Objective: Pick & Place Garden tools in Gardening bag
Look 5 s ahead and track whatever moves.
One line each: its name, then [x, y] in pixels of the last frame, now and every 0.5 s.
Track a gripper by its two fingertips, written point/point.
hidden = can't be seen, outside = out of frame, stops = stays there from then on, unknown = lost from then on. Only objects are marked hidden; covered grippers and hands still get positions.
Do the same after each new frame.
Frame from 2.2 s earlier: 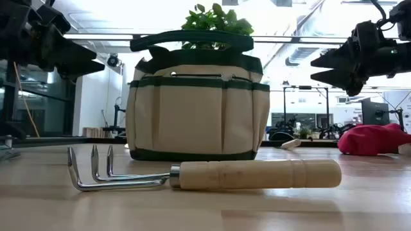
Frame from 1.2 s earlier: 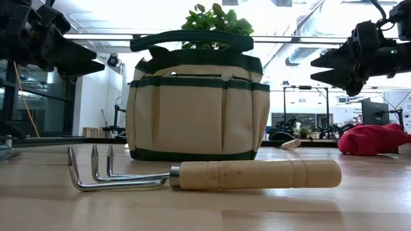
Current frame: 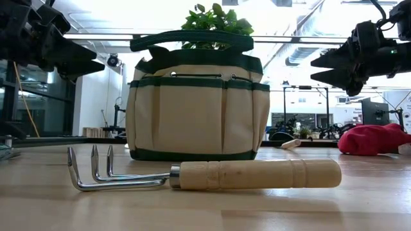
robot's right gripper: [311, 66]/[311, 77] [311, 58]/[311, 78] [312, 53]/[311, 75] [303, 44]/[306, 65] [286, 34]/[292, 57] [294, 33]/[304, 58] [361, 65]/[389, 89] outside outside outside outside

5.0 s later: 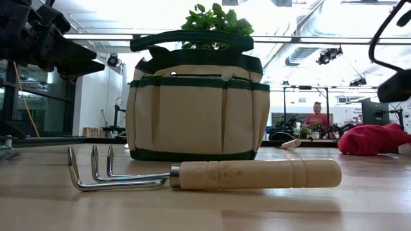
green pruning shears: hidden hidden hidden hidden hidden [374, 99] [317, 62] [291, 63] [279, 57] [260, 42] [245, 29]
robot's left gripper: [104, 70]/[96, 61] [104, 70]/[96, 61] [104, 70]/[96, 61] [104, 70]/[96, 61] [104, 70]/[96, 61] [104, 70]/[96, 61] [104, 70]/[96, 61] [104, 69]/[97, 61] [106, 65]/[99, 56] [107, 49]/[99, 38] [110, 41]/[102, 27]
robot's right gripper: outside outside outside outside outside [392, 109]/[398, 112] [315, 72]/[319, 76] [294, 73]/[297, 76] [276, 65]/[278, 68] [257, 49]/[259, 52] [241, 36]/[242, 38]

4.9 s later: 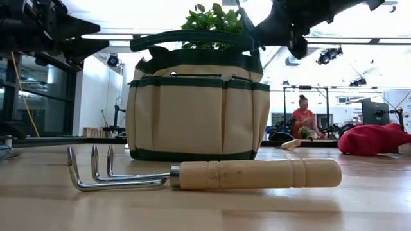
green pruning shears: [249, 32] [231, 17] [223, 6] [216, 1] [211, 5] [207, 14] [202, 23] [197, 30] [195, 31] [193, 30] [192, 33]
robot's left gripper: [109, 42]/[100, 30] [117, 29]/[109, 10] [135, 13]/outside [166, 12]/[163, 6] [181, 9]/[179, 4] [182, 9]/[178, 15] [187, 5]/[182, 27] [193, 13]/[188, 37] [195, 7]/[191, 32] [196, 10]/[194, 27] [197, 17]/[196, 24]
robot's right gripper: [246, 40]/[247, 42] [226, 22]/[227, 21] outside outside [207, 3]/[208, 4] [210, 27]/[211, 30] [205, 28]/[207, 31] [194, 37]/[195, 40] stops

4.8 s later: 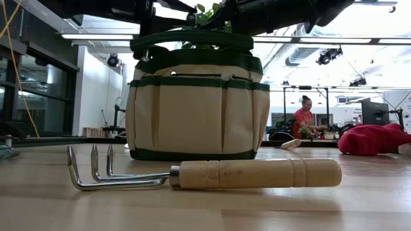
green pruning shears: [192, 31] [192, 34] [192, 36] [179, 24] [129, 6] [91, 7] [86, 12] [103, 19] [123, 25] [137, 27] [142, 27]
robot's left gripper: [196, 15]/[195, 22] [197, 18]/[196, 24] [196, 23]/[195, 28] [179, 9]/[178, 13] outside outside outside outside [127, 6]/[126, 4] [146, 11]/[145, 9] [147, 12]/[146, 10]
robot's right gripper: [193, 33]/[194, 37] [191, 31]/[194, 40] [192, 27]/[198, 46] [208, 8]/[213, 28] [215, 6]/[219, 26] [215, 8]/[220, 27] [215, 11]/[221, 29] stops

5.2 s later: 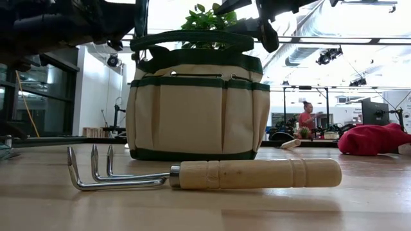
green pruning shears: [141, 26] [141, 27] [145, 32] [147, 34] [150, 37] [150, 39] [150, 41] [149, 41] [145, 39] [153, 45] [160, 49]
beige and green gardening bag: [197, 103] [197, 103] [198, 103] [202, 102] [202, 102] [204, 102] [205, 103] [205, 103] [204, 103] [209, 102] [213, 102]
robot's left gripper: [147, 11]/[145, 9] [146, 10]/[145, 7] [151, 21]/[150, 19] [153, 19]/[151, 18] [158, 26]/[156, 24] [161, 29]/[158, 26] [161, 29]/[158, 25] [160, 28]/[159, 26] [158, 21]/[156, 20] [167, 25]/[166, 24] [170, 23]/[169, 22]

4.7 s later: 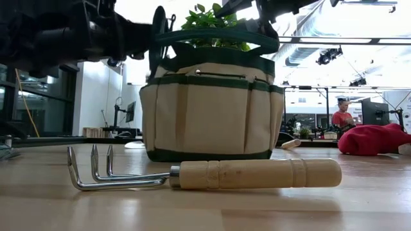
green pruning shears: [159, 48] [161, 50] [162, 60] [161, 64] [161, 66] [160, 67] [157, 67] [156, 68] stops
robot's left gripper: [170, 28]/[169, 27] [173, 38]/[172, 37] [175, 50]/[175, 49] [177, 50]/[175, 48] [175, 51]/[175, 49] [175, 64]/[173, 65] [173, 55]/[172, 55] [166, 59]/[163, 60] [152, 62]/[147, 63] [144, 45]/[142, 45] [153, 28]/[153, 28]

